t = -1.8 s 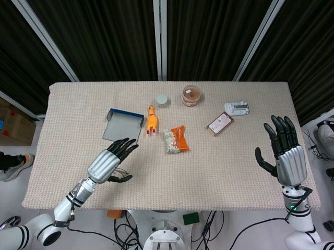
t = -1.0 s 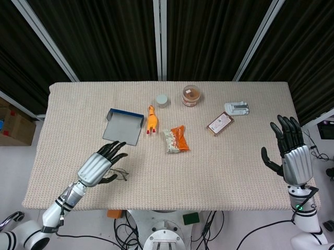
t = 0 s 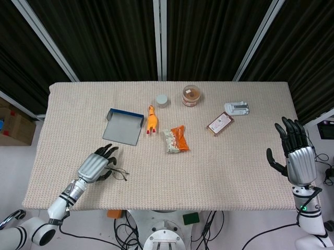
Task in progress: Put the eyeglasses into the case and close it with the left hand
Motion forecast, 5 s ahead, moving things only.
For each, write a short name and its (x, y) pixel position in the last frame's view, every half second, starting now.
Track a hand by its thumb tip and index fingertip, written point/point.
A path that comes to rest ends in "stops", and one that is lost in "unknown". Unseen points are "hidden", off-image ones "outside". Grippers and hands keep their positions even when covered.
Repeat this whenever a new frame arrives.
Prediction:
wire-rimmed eyeglasses: (115, 173) (115, 173) (115, 172) (116, 160) (119, 137) (123, 125) (127, 124) stops
left robot hand: (111, 171)/(115, 163) (111, 171)/(115, 165) (112, 169)/(114, 165) (113, 157)/(115, 154) (116, 136)/(118, 132) (120, 123)/(122, 119) (124, 121)/(126, 116) (126, 120)/(129, 113) (123, 126)/(127, 115) (114, 141)/(119, 126) (113, 147)/(119, 130)
right robot hand: (269, 149)/(276, 124) (269, 149)/(276, 124) (270, 149)/(277, 124) (270, 148)/(278, 123) (271, 147)/(279, 122) (272, 146)/(280, 121) (275, 146)/(283, 121) (274, 145)/(282, 120) (274, 146)/(282, 121) (274, 147)/(281, 122) (272, 147)/(279, 122)

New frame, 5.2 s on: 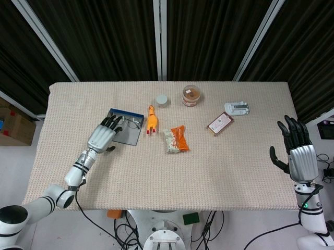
wire-rimmed eyeglasses: (127, 122) (127, 122) (128, 120) (128, 120) (127, 124) (123, 137) hidden hidden hidden hidden hidden
blue folding glasses case: (123, 127) (123, 127) (125, 124) (125, 121) (124, 124) (119, 137) (118, 135) (117, 131) stops
left robot hand: (115, 147)/(122, 130) (118, 142)/(124, 129) (119, 139)/(124, 126) (119, 135)/(123, 125) (117, 137)/(119, 130) (113, 148)/(116, 142) (115, 138)/(120, 128) (117, 131)/(123, 116) (116, 128)/(126, 105) (115, 126)/(124, 102) (111, 128)/(119, 101)

